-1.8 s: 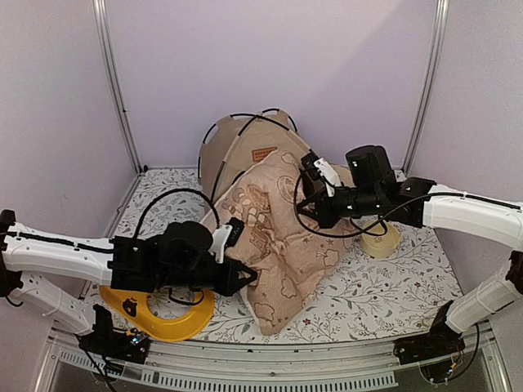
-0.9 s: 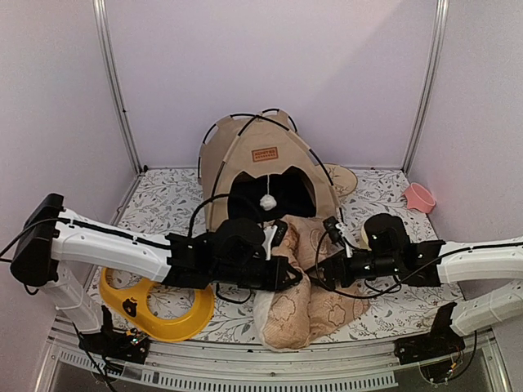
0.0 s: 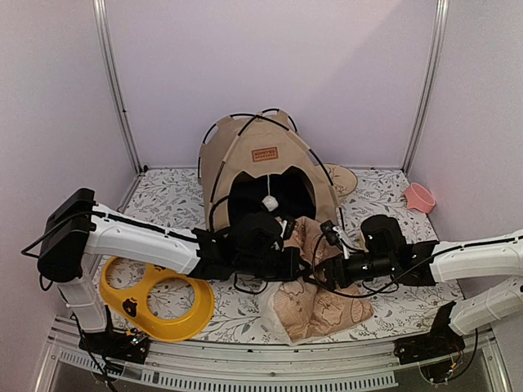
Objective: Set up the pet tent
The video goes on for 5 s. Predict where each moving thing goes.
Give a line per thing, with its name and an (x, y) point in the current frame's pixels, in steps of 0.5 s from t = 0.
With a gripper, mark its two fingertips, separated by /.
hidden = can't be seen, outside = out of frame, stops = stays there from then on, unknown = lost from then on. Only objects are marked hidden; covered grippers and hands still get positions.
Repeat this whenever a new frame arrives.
beige pet tent: (265, 186) (265, 186) (265, 186) (264, 185) (260, 181) (250, 187) (241, 193) (245, 195) (253, 197) (258, 194) (256, 191)
pink patterned cushion: (311, 283) (306, 279) (293, 261) (280, 249) (263, 237) (272, 226) (280, 217) (282, 215) (281, 214) stops
robot's left gripper: (309, 268)/(309, 268) (294, 254)/(310, 254) (210, 212)/(227, 207) (200, 215)/(217, 214) (215, 214)/(216, 214) (225, 217)/(226, 218) (234, 232)/(234, 232) (240, 235)/(241, 236) (247, 234)/(247, 234) (255, 235)/(255, 236) (245, 229)/(245, 229)
robot's right gripper: (303, 280)/(313, 276) (306, 275)/(307, 275) (301, 254)/(301, 254) (281, 238)/(282, 238) (261, 229)/(262, 228) (278, 203)/(278, 203) (272, 197)/(272, 196) (280, 186)/(281, 186) (289, 183)/(290, 183) (277, 176)/(290, 187) (287, 184)/(313, 190)

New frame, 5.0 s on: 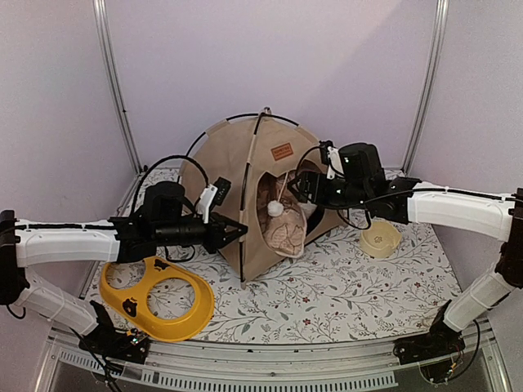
beige pet tent: (256, 191) (259, 193) (258, 192) (253, 190) (251, 186) (237, 180) (233, 179) (234, 182) (234, 182) (234, 182) (222, 175)
pink patterned cushion: (278, 214) (278, 210) (271, 204) (271, 203) (263, 199) (245, 193) (241, 192) (242, 196) (242, 196) (242, 196) (220, 191)
robot's left gripper: (245, 228)/(245, 229) (250, 234)/(251, 235) (251, 232)/(252, 232) (244, 225)/(245, 225) (233, 223)/(234, 224) (195, 205)/(195, 205) (193, 203)/(194, 203) (179, 195)/(198, 192) (169, 188)/(191, 184) (200, 204)/(226, 206) (172, 197)/(198, 189)
robot's right gripper: (288, 187)/(313, 192) (282, 234)/(282, 234) (255, 228)/(258, 228) (276, 182)/(292, 183) (283, 216)/(295, 216) (254, 193)/(264, 193) (256, 171)/(269, 170) (280, 174)/(303, 172) (324, 185)/(351, 185) (329, 188)/(356, 191) (331, 191)/(358, 193)

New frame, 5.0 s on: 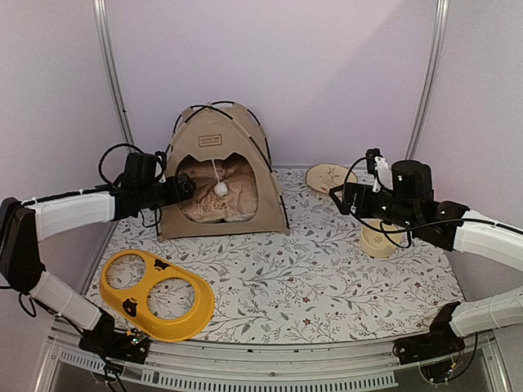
yellow double bowl holder: (157, 295) (157, 295) (157, 295) (157, 295) (157, 295) (157, 295) (161, 294) (208, 281) (250, 271) (252, 271) (262, 272)
robot's left gripper: (170, 195)/(195, 186) (176, 188)/(202, 182) (170, 200)/(195, 193) (169, 207)/(194, 200) (160, 224)/(185, 218) (160, 270)/(187, 262) (164, 291)/(194, 283) (265, 266)/(296, 261) (256, 246)/(286, 242) (174, 245)/(200, 235) (202, 263)/(228, 259)
robot's right gripper: (331, 191)/(358, 194) (334, 194)/(360, 196) (330, 197)/(356, 199) (329, 197)/(355, 198) (332, 193)/(358, 195) (332, 200)/(360, 201) (331, 201)/(359, 203) (345, 194)/(373, 198) (335, 209)/(363, 212) (351, 226)/(379, 233) (351, 220)/(379, 227)

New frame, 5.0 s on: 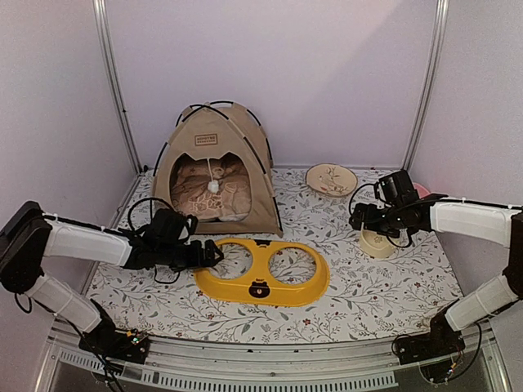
yellow double bowl holder: (261, 272) (279, 274) (297, 275) (312, 277) (312, 277) (312, 277) (312, 277) (311, 280) stops
cream bowl: (380, 238) (380, 240) (379, 241) (384, 244) (373, 239) (324, 245) (298, 258) (286, 269) (283, 274) stops
robot's left gripper: (198, 262)/(224, 257) (249, 263)/(275, 260) (227, 242)/(254, 237) (222, 244)/(250, 239) (222, 245)/(249, 240) (207, 239)/(233, 231) (198, 243)/(223, 233) (199, 243)/(224, 233) (201, 244)/(225, 233) (204, 246)/(228, 235) (204, 246)/(229, 236)
robot's right gripper: (351, 220)/(379, 227) (354, 229)/(377, 234) (359, 235)/(371, 238) (363, 237)/(365, 238) (362, 225)/(363, 225) (296, 240)/(298, 239) (268, 258)/(270, 257) (261, 271)/(263, 270) (257, 271)/(276, 264) (264, 263)/(272, 260) (263, 283)/(267, 281)

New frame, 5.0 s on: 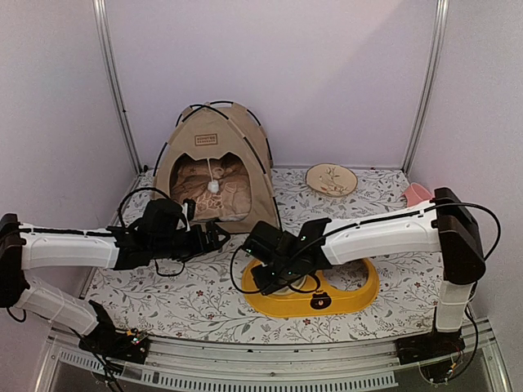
pink bowl: (419, 198) hidden (419, 198) (419, 198) (419, 198) (419, 198) (418, 196) (392, 192) (373, 198) (376, 202) (368, 218)
robot's left gripper: (204, 246)/(229, 236) (206, 247)/(230, 237) (208, 246)/(231, 237) (207, 244)/(229, 235) (206, 242)/(228, 235) (204, 241)/(226, 233) (205, 243)/(228, 236) (207, 239)/(230, 232) (208, 239)/(230, 231) (206, 234)/(228, 226) (227, 227)/(249, 223)
robot's right gripper: (263, 282)/(268, 280) (316, 211)/(334, 211) (373, 184)/(393, 190) (411, 166)/(430, 177) (418, 178)/(438, 192) (417, 186)/(435, 202) (412, 182)/(430, 198) (366, 178)/(386, 188) (368, 196)/(390, 205) (382, 169)/(401, 179) (357, 203)/(376, 213)

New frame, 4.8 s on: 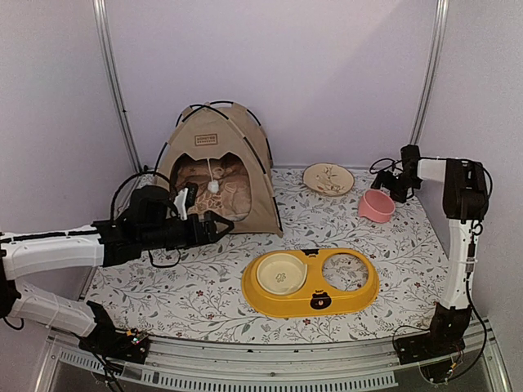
yellow double bowl holder: (311, 283) (307, 289) (306, 290) (283, 294) stops
cream bowl: (281, 274) (277, 277) (276, 278) (250, 280) stops
pink bowl: (376, 206) (355, 237) (352, 242) (350, 240) (350, 240) (350, 235) (349, 229) (353, 225) (353, 230) (339, 246) (326, 263)
robot's left gripper: (212, 233)/(234, 226) (247, 232)/(271, 231) (250, 238)/(274, 238) (251, 242)/(276, 241) (250, 241)/(275, 240) (251, 239)/(275, 238) (249, 237)/(274, 236) (247, 235)/(272, 233) (247, 235)/(272, 233) (230, 237)/(256, 235) (212, 232)/(238, 226)
robot's right gripper: (371, 186)/(389, 197) (357, 217)/(379, 230) (363, 234)/(381, 251) (324, 259)/(344, 275) (332, 246)/(344, 268) (348, 232)/(346, 257) (353, 222)/(350, 247) (357, 232)/(356, 240) (362, 215)/(365, 224) (351, 216)/(359, 220) (331, 263)/(343, 259)

